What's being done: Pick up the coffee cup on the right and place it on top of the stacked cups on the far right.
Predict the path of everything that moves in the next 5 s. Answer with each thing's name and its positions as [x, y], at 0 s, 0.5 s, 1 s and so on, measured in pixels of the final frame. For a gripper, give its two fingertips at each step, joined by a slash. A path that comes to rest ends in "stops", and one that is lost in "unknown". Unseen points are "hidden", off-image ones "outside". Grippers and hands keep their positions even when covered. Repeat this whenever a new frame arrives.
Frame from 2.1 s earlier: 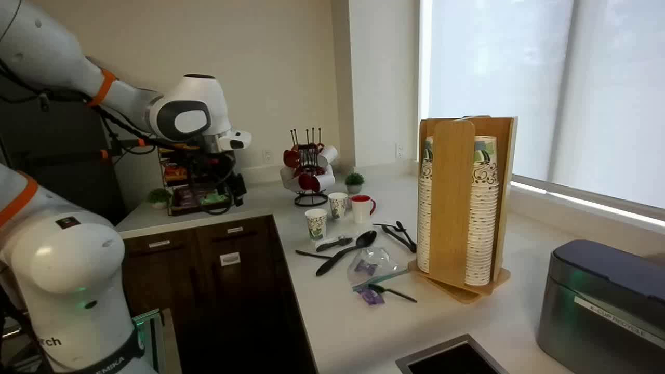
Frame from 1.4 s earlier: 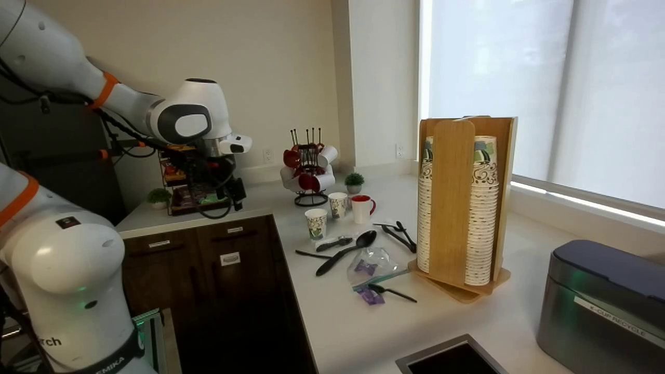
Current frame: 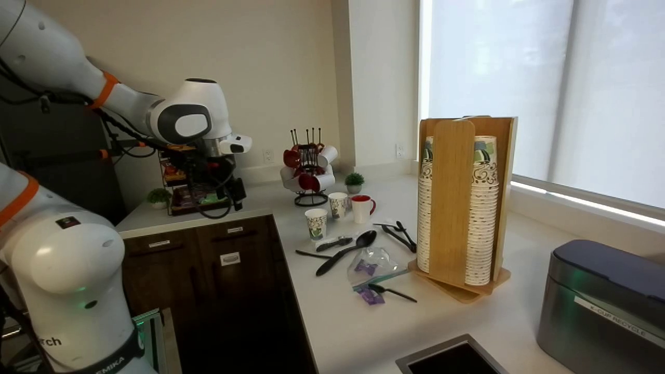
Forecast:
gripper: [239, 209]/[223, 199] [243, 206]/[227, 196] [280, 195]/[264, 185] [290, 194]/[274, 184] [298, 190]/[282, 181] [316, 204]/[302, 195] [320, 208]/[307, 200] [324, 219]/[312, 211] stops

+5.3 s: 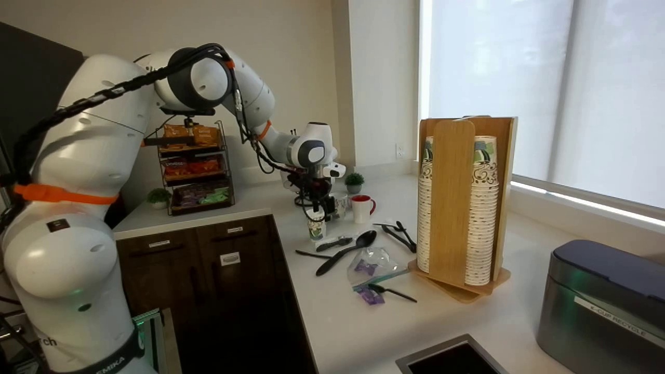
patterned paper coffee cup: [317, 223] [316, 224] [317, 223] [335, 179] [352, 169] [357, 157] [369, 137] [384, 113] [402, 99] [409, 78] [423, 84]
gripper: [328, 221]/[317, 212] [323, 225]/[318, 221] [322, 218]/[321, 218] [336, 173]/[336, 172] [352, 165]/[352, 165] [359, 154]/[359, 153] [365, 139]/[365, 138] [377, 105]/[377, 105] [400, 92]/[400, 91] [406, 72]/[406, 72] [417, 71]/[418, 71]

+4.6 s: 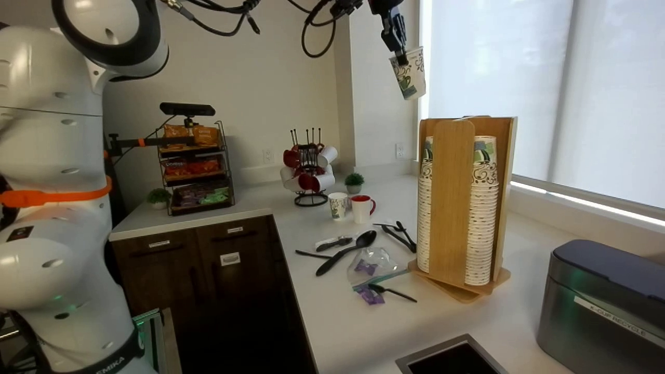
patterned paper coffee cup: [409, 74] [425, 87] [427, 90] [431, 99] [435, 103] [440, 106] [441, 110] [439, 112] stops
gripper: [405, 65]/[406, 65] [421, 75]/[421, 75] [422, 79]/[423, 78] [425, 88]/[426, 87] [428, 94]/[429, 93] [433, 96]/[433, 95] [435, 100]/[435, 100] [429, 100]/[430, 100] stops

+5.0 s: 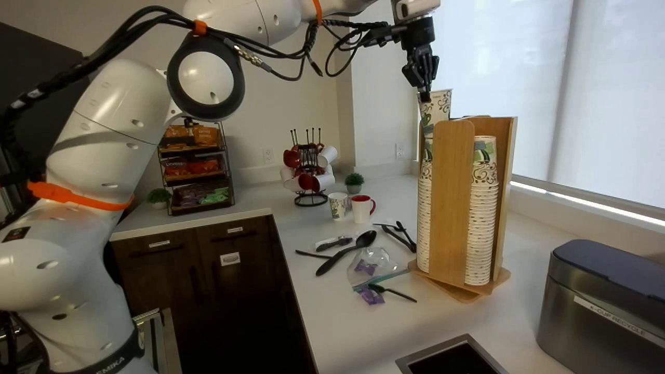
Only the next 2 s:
gripper: [428, 102]/[429, 102] [430, 103]/[430, 103] [425, 108]/[435, 102] [421, 100]/[438, 90] [420, 96]/[437, 86]

